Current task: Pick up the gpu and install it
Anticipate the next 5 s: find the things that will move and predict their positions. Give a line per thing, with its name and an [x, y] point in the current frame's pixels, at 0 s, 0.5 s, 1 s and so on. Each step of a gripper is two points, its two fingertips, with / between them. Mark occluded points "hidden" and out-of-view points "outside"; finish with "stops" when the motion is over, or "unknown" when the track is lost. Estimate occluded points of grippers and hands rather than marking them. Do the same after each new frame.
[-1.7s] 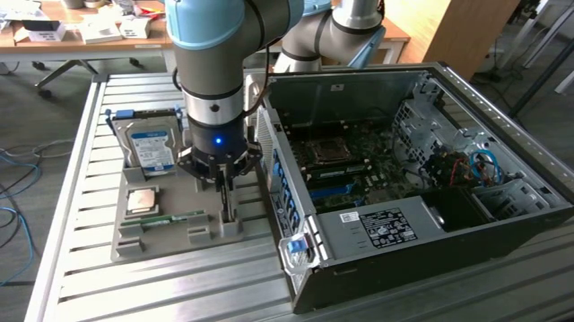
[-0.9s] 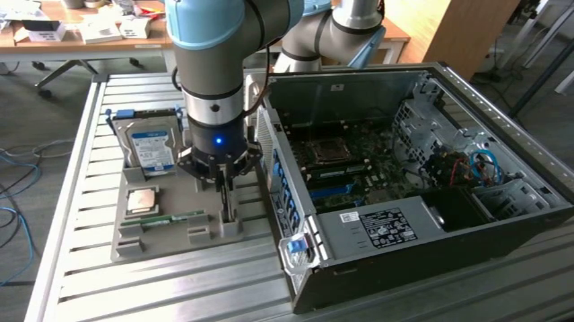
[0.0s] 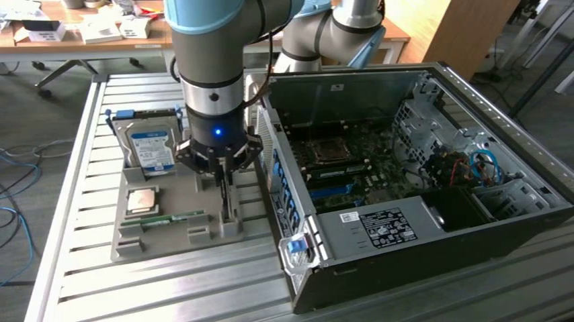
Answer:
black graphics card: [224, 185] [224, 181] [224, 177] [223, 171] [223, 166] [222, 161] [222, 155] [222, 149] [222, 145] [222, 140] [221, 132]
gripper: [231, 183]/[221, 184] [230, 179]/[221, 180] [230, 174]/[220, 175] [230, 169]/[219, 170] [229, 163]/[219, 164] [229, 159]/[218, 160] [229, 154]/[218, 155] [228, 149]/[217, 150] [228, 144]/[217, 145] [227, 139]/[216, 140] [227, 132]/[215, 134]

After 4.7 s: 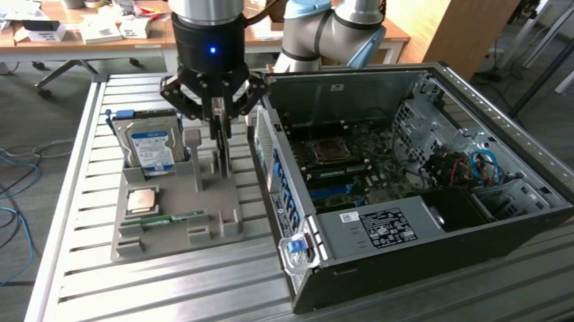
black graphics card: [222, 137] [221, 129] [220, 122] [220, 115] [219, 111] [220, 108] [223, 107] [231, 107] [241, 105] [250, 104] [255, 102]
gripper: [227, 137]/[216, 138] [227, 129]/[215, 131] [226, 123]/[214, 124] [226, 116]/[214, 117] [225, 111]/[213, 112] [225, 110]/[213, 111] [228, 110]/[215, 111] [235, 109]/[223, 110] [245, 108]/[233, 109] [255, 107]/[243, 108] [260, 105]/[248, 106]

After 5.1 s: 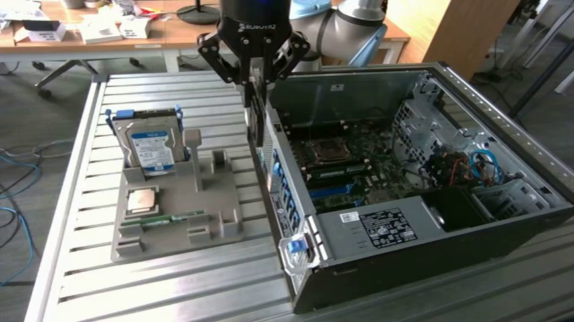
black graphics card: [257, 101] [260, 98] [266, 96] [275, 96] [284, 95] [293, 95] [302, 94] [314, 93] [326, 93] [337, 92] [348, 90]
gripper: [260, 104]/[248, 105] [263, 101]/[251, 102] [268, 99]/[257, 100] [275, 97]/[264, 98] [284, 96]/[273, 97] [295, 94]/[284, 95] [306, 93]/[295, 94] [317, 92]/[307, 92] [328, 91]/[318, 91] [340, 89]/[330, 90] [351, 88]/[341, 89]

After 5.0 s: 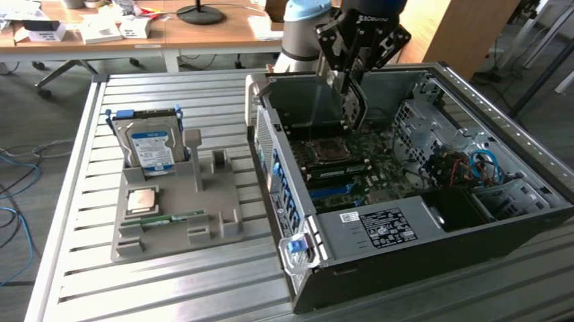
black graphics card: [348, 90] [357, 89] [366, 88] [373, 87] [379, 87] [383, 86] [387, 85] [391, 84] [394, 84] stops
gripper: [351, 88]/[341, 89] [361, 87]/[351, 88] [371, 86]/[361, 87] [378, 85]/[369, 86] [386, 85]/[377, 85] [393, 84]/[384, 85] [397, 83]/[387, 84] [397, 83]/[388, 84] [402, 83]/[393, 84] stops

